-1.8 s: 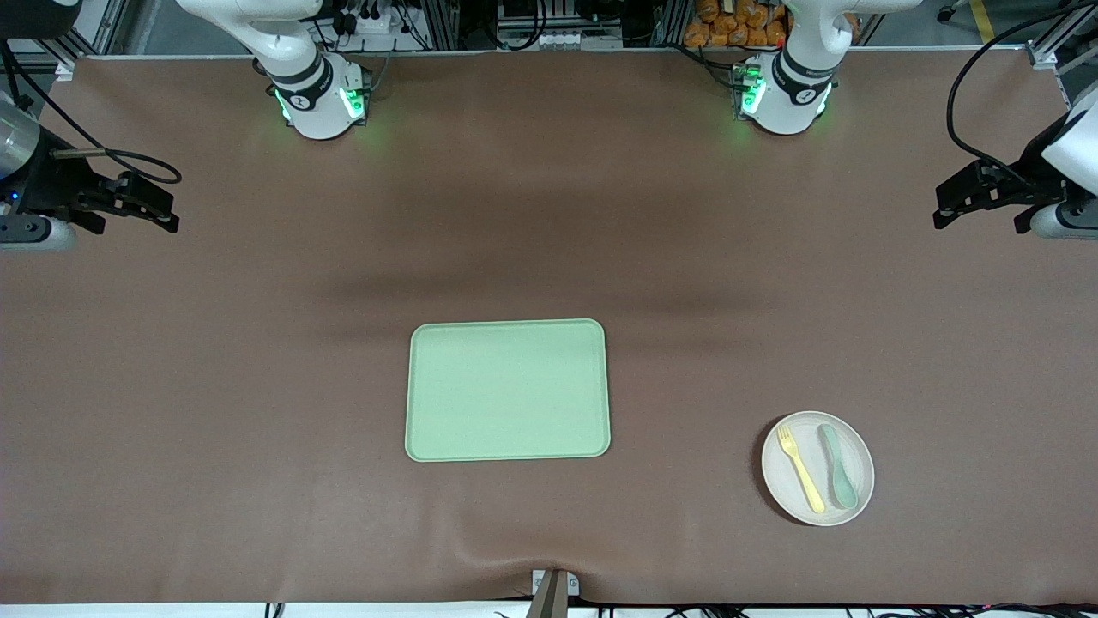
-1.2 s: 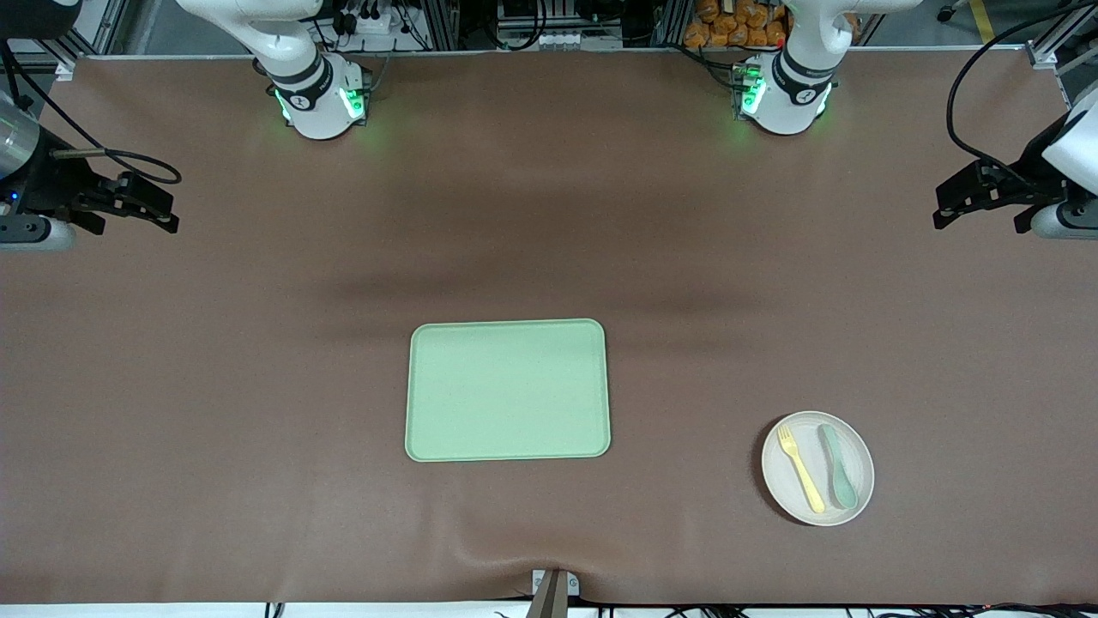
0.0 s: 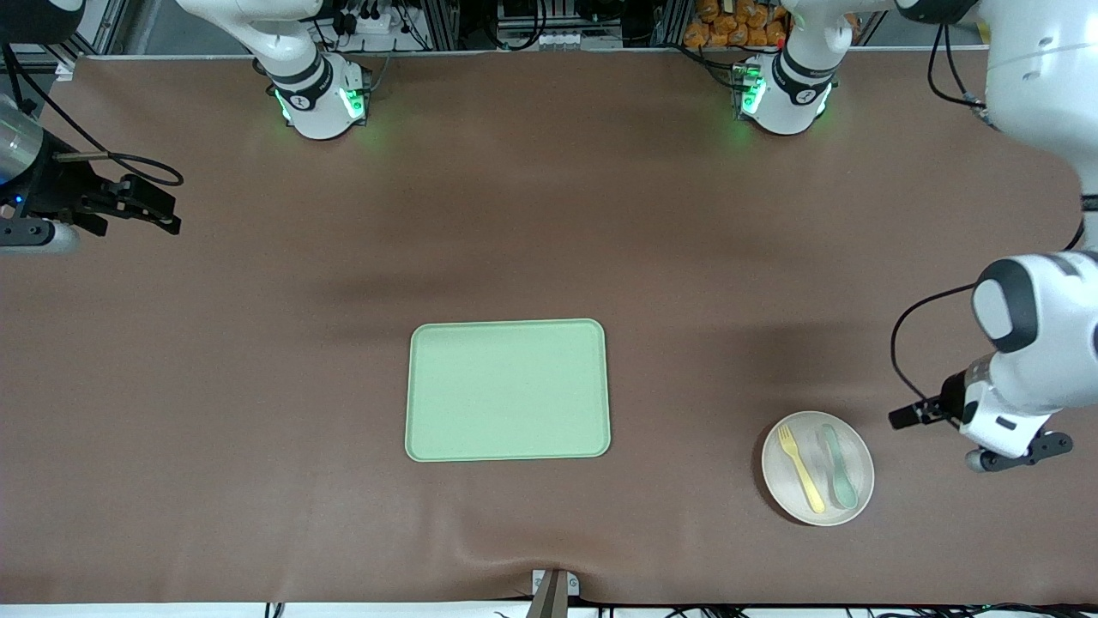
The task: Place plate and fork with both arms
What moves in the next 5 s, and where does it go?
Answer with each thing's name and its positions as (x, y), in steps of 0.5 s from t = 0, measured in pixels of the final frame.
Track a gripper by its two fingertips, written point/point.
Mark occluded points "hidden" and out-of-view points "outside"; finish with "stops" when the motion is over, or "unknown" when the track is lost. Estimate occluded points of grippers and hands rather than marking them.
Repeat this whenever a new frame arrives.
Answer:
round beige plate: (818, 467) (818, 467) (818, 467) (817, 465) (793, 464) (710, 464) (601, 433) (534, 395) stops
yellow fork: (801, 469) (801, 469) (801, 469) (802, 464) (781, 459) (698, 462) (590, 431) (525, 391) (532, 381) (539, 385) (546, 389)
green spoon: (837, 467) (837, 467) (837, 467) (837, 466) (816, 467) (736, 467) (627, 437) (556, 402) (555, 403) (541, 405) (527, 406)
robot's left gripper: (894, 425)/(942, 411) (867, 452)/(908, 435) (851, 446)/(891, 430) (852, 441)/(870, 434) (851, 449)/(855, 448) (760, 447)/(761, 446) (635, 412)/(637, 411) (582, 379)/(584, 379) (582, 391)/(607, 381) (675, 424)/(716, 403) (746, 423)/(789, 401)

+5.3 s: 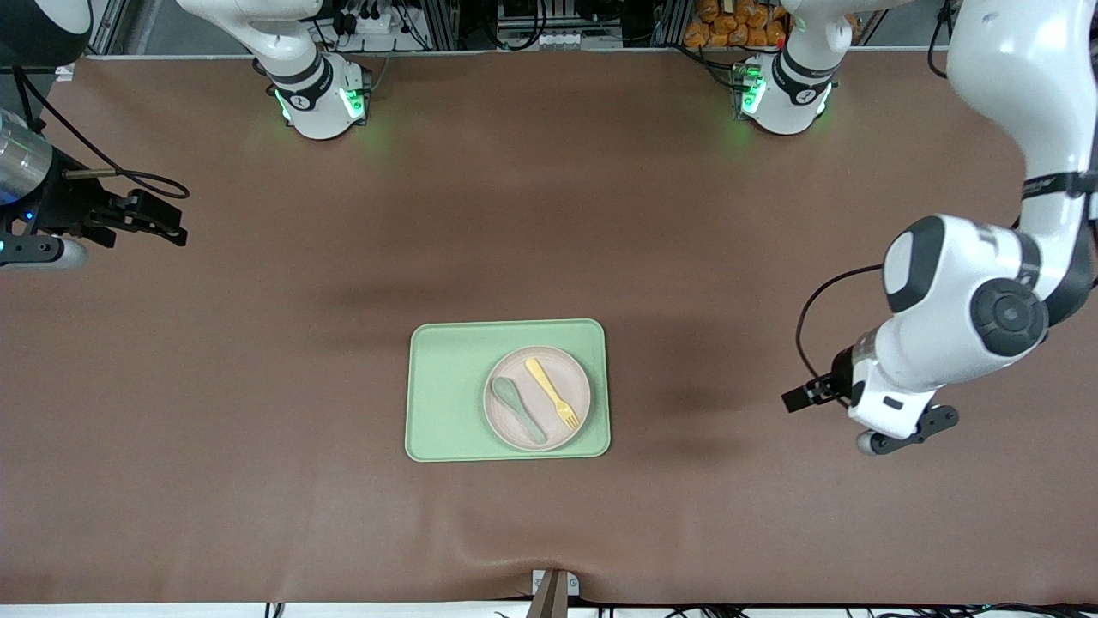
robot's left gripper: (787, 404)/(835, 385) (839, 334)/(900, 321) (843, 316)/(905, 304) (842, 294)/(906, 282) (869, 267)/(940, 269) (931, 241)/(1005, 247) (947, 253)/(1018, 256) (920, 260)/(988, 266) (908, 262)/(975, 269) stops
robot's right gripper: (115, 241)/(181, 239) (116, 241)/(181, 240) (115, 242)/(181, 240) (117, 244)/(182, 242) (133, 259)/(196, 256) (273, 336)/(327, 334) (385, 380)/(433, 384) (458, 406)/(499, 410) (501, 410)/(538, 413) (523, 410)/(554, 410) (527, 413)/(555, 412)

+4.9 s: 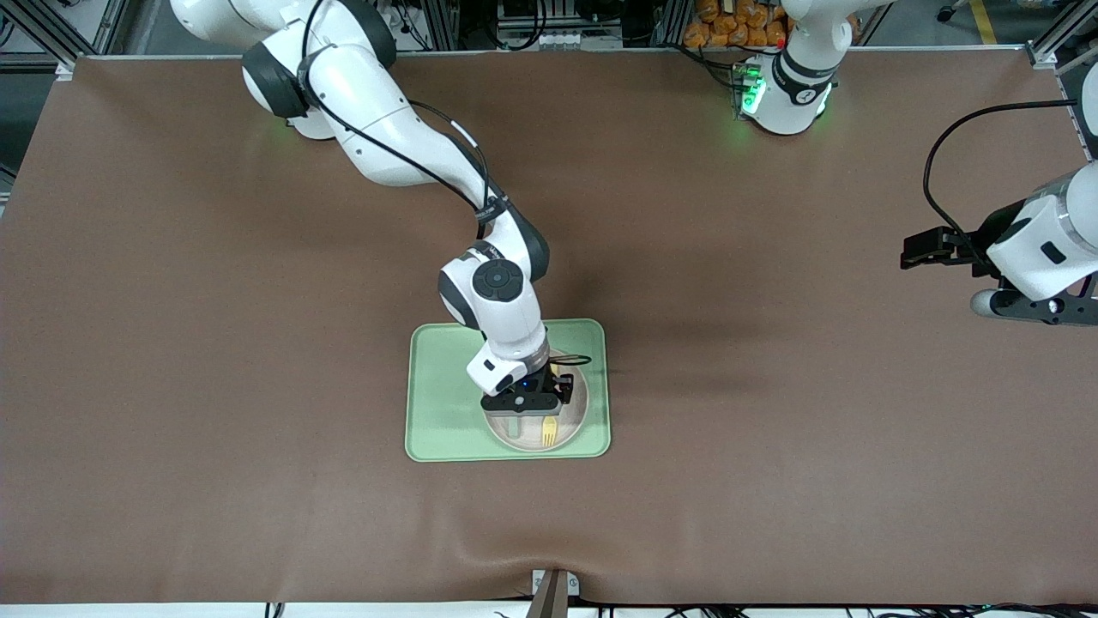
yellow fork: (551, 402) (551, 402) (549, 402) (533, 405) (485, 420) (457, 418) (443, 404) stops
robot's left gripper: (904, 262)/(970, 269) (905, 262)/(970, 269) (907, 262)/(973, 268) (935, 234)/(1009, 239) (948, 217)/(1026, 222) (949, 181)/(1031, 186) (949, 178)/(1031, 185) (948, 180)/(1021, 189) (919, 197)/(993, 207) (939, 198)/(1013, 205) (928, 197)/(1002, 206)
robot's right gripper: (526, 413)/(555, 412) (533, 410)/(559, 409) (542, 410)/(550, 410) (534, 409)/(542, 409) (482, 429)/(490, 429) (445, 427)/(452, 427) (430, 409)/(437, 409) (434, 403)/(450, 402) (404, 403)/(452, 401) (325, 405)/(379, 402) (203, 363)/(265, 357)

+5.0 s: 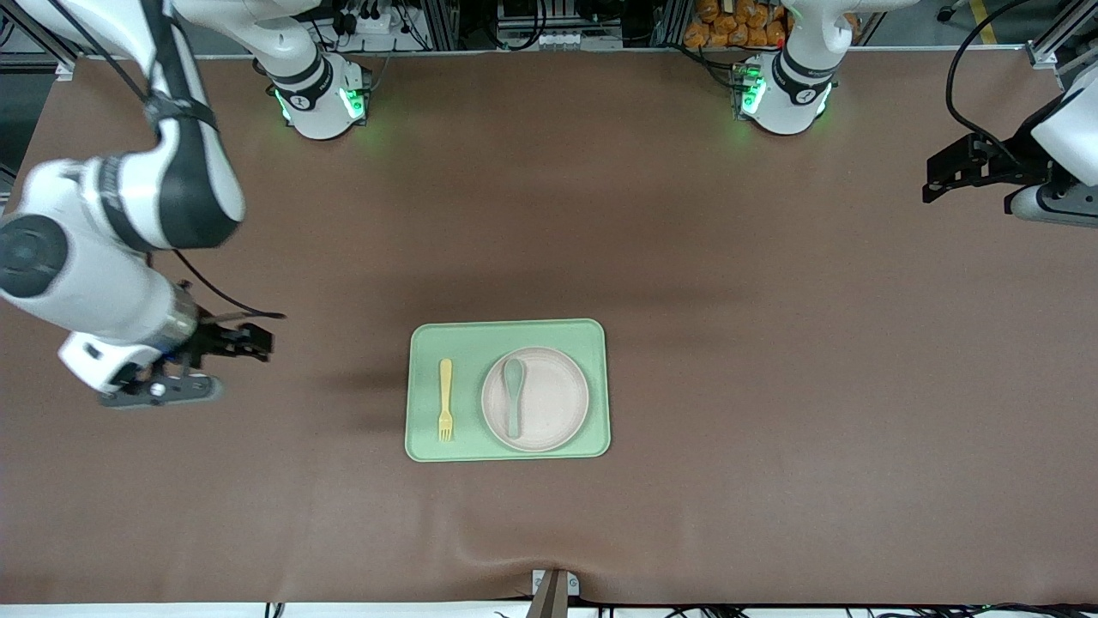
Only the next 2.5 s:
robot's left gripper: (928, 197)/(1002, 206) (912, 201)/(987, 211) (908, 231)/(980, 235) (920, 233)/(993, 235) stops
robot's right gripper: (201, 363)/(263, 356) (121, 299)/(189, 293) (99, 243)/(169, 238) (87, 239)/(158, 234) (96, 242)/(165, 237) (98, 243)/(167, 237)

